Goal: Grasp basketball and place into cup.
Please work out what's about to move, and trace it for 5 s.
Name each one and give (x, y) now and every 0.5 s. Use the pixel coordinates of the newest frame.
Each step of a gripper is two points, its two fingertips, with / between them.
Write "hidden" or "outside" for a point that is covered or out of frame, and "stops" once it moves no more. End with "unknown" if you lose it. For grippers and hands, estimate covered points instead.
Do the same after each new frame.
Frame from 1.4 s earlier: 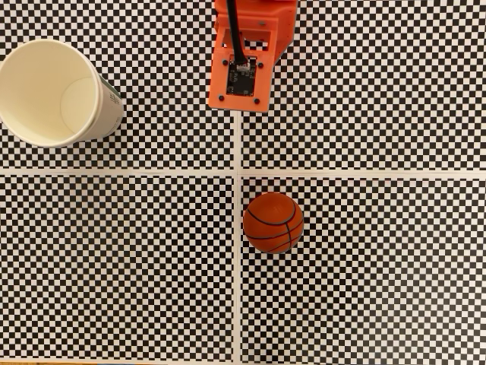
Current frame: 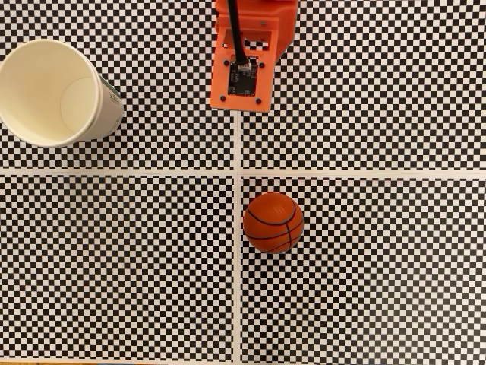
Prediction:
orange robot gripper: (235, 85)/(257, 87) (237, 87)/(260, 87) (235, 92)/(262, 91) (233, 123)/(272, 122) (203, 181)/(306, 188) (199, 201)/(319, 213) (199, 205)/(317, 219) (197, 215)/(313, 227) (193, 222)/(310, 232) (187, 222)/(308, 232) (184, 222)/(304, 232)

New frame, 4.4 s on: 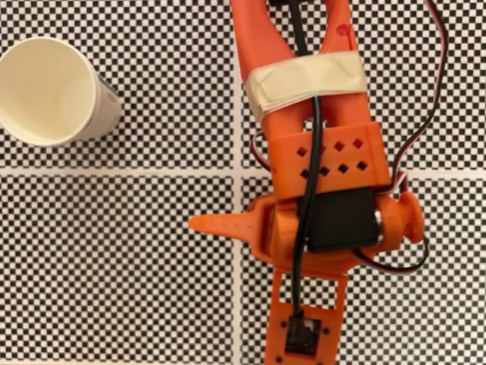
small orange basketball: hidden hidden hidden hidden hidden hidden hidden (128, 116) (98, 101) (49, 76) (10, 57)
orange robot gripper: (188, 222)/(308, 232) (184, 222)/(305, 232) (184, 221)/(302, 231) (208, 219)/(302, 231) (227, 219)/(301, 232) (243, 219)/(299, 232) (225, 190)/(292, 202) (131, 131)/(204, 156) (67, 93)/(125, 122) (30, 72)/(66, 96) (0, 56)/(20, 76)

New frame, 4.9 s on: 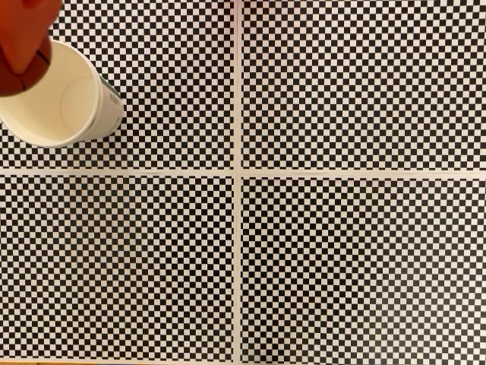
small orange basketball: (10, 56) (13, 61) (24, 70) (24, 80) (24, 90) (17, 88) (54, 102) (76, 106) (78, 110) stops
white paper cup: (58, 94) (58, 94) (58, 94) (58, 94) (58, 94) (58, 94) (60, 101) stops
orange robot gripper: (0, 55)/(19, 75) (0, 60)/(26, 81) (0, 68)/(40, 94) (0, 77)/(46, 105) (0, 86)/(52, 116) (0, 84)/(52, 118) (0, 79)/(53, 114) (21, 83)/(97, 110) (122, 92)/(215, 107) (187, 65)/(282, 69) (200, 78)/(292, 80)

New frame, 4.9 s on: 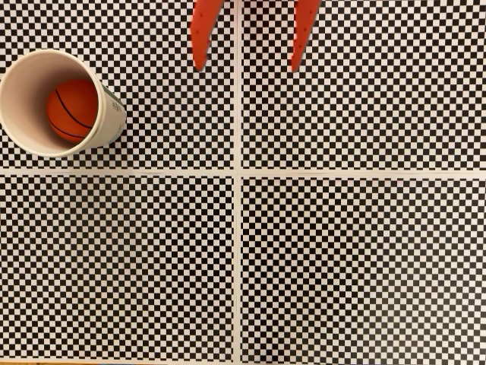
orange robot gripper: (199, 70)/(294, 71) (204, 112)/(284, 115) (227, 140)/(283, 140) (252, 123)/(282, 122) (254, 98)/(274, 98) (247, 86)/(267, 87) stops

